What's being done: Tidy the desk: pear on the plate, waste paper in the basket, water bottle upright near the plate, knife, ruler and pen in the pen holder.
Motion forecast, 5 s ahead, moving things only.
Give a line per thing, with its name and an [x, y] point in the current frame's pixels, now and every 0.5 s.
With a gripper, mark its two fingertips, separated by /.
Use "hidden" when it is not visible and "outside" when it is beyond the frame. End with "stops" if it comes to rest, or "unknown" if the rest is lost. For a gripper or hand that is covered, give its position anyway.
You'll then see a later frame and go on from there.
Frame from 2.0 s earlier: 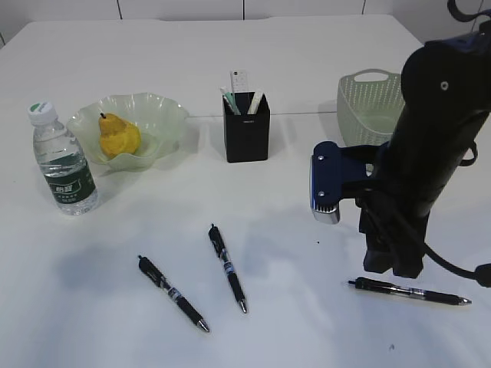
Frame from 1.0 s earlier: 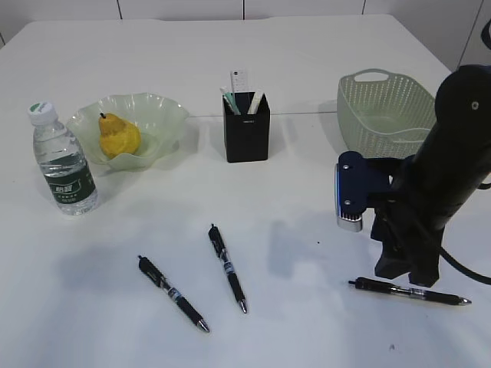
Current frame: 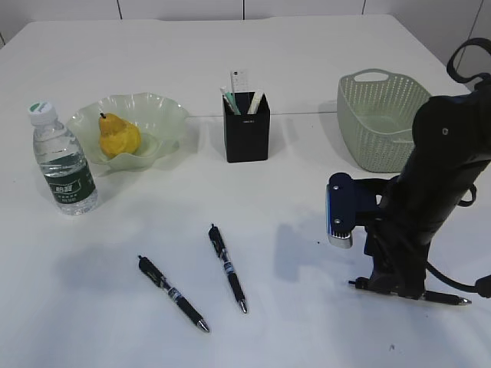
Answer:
black pen: [410, 292] [410, 292] [410, 292] [410, 292] [410, 292] [410, 292] [410, 292] [410, 293] [410, 295] [410, 297] [403, 305]
robot's right gripper: [378, 291]/[372, 259] [375, 287]/[370, 255] [380, 299]/[375, 266] [380, 301]/[376, 268] [379, 303]/[374, 271] [379, 307]/[374, 275] [380, 309]/[375, 276] [380, 310]/[376, 277] [386, 308]/[383, 283] [387, 303]/[385, 290] [377, 304]/[378, 294]

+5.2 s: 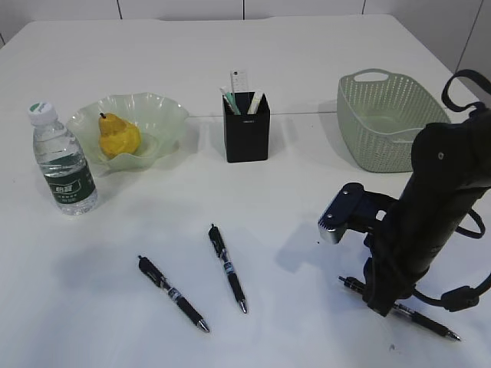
black pen: [400, 309] [391, 296] [372, 236] [337, 149] [309, 102] [279, 67] [250, 47] [247, 42] [239, 52] [238, 73] [240, 90]
robot's right gripper: [372, 304]/[376, 295] [364, 288]/[369, 281] [345, 225]/[353, 220] [314, 131]/[323, 128] [284, 55]/[294, 53] [265, 60]/[274, 56] [237, 36]/[245, 31] [237, 25]/[246, 22] [230, 35]/[239, 32] [229, 57]/[238, 54] [231, 71]/[239, 69]

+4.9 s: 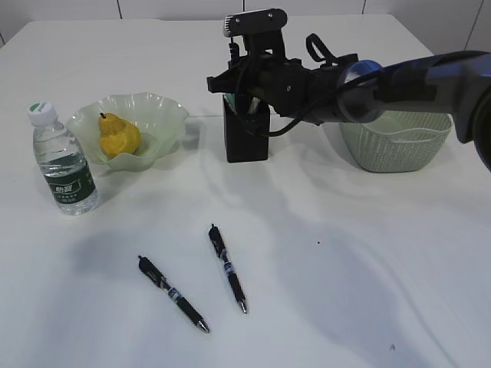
black pen: [240, 89] [240, 98] [241, 108] [241, 113] [241, 113] [241, 113] [241, 113] [241, 113] [241, 113] [241, 113] hidden
robot's right gripper: [231, 70]/[240, 68] [229, 79]/[240, 77] [223, 84]/[240, 81] [211, 76]/[227, 71] [227, 115]/[242, 107] [266, 165]/[283, 160] [269, 190]/[288, 183] [239, 219]/[261, 213] [219, 216]/[245, 211] [209, 230]/[236, 225] [202, 217]/[228, 213]

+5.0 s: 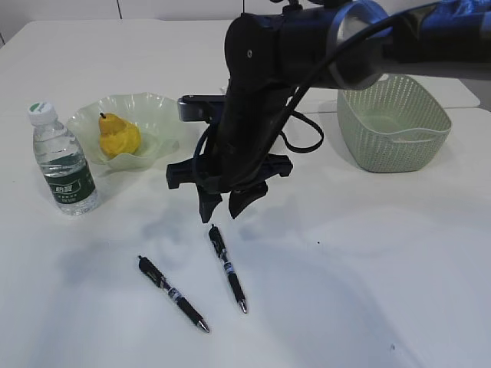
robot's right gripper: [202, 217]/[228, 213] [206, 235]/[232, 230] [207, 251]/[232, 244] [207, 256]/[231, 249] [204, 252]/[229, 246] [208, 251]/[232, 244] [209, 256]/[233, 249] stops

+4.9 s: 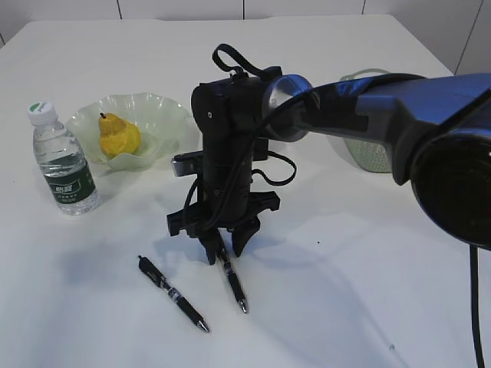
black pen: [229, 268] [229, 269] [229, 270] [217, 258] [219, 239] [223, 213] [227, 181] [225, 169] [222, 157] [216, 134] [235, 97]
robot's right gripper: [209, 260]/[233, 253] [215, 258]/[227, 254] [217, 258]/[225, 255] [207, 246]/[215, 244] [207, 236]/[215, 234] [213, 201]/[221, 199] [222, 171]/[229, 168] [222, 170]/[229, 166] [212, 144]/[219, 141] [207, 125]/[214, 121] [225, 88]/[232, 85]

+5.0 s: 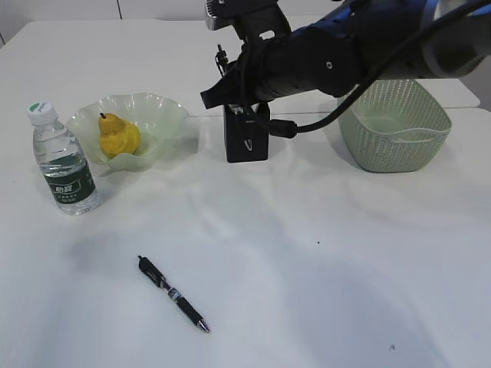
black pen: [235, 97] [241, 54] [240, 49] [239, 44] [245, 59] [252, 68] [255, 73] [255, 80] [255, 83] [255, 85] [253, 103]
robot's right gripper: [225, 88]/[232, 85] [235, 44]/[242, 42] [230, 48]/[237, 46] [235, 38]/[242, 35] [238, 54]/[243, 51] [250, 55]/[256, 53] [250, 66]/[255, 64] [250, 67]/[256, 66] [251, 73]/[257, 71] [250, 74]/[257, 72] [246, 79]/[258, 75]

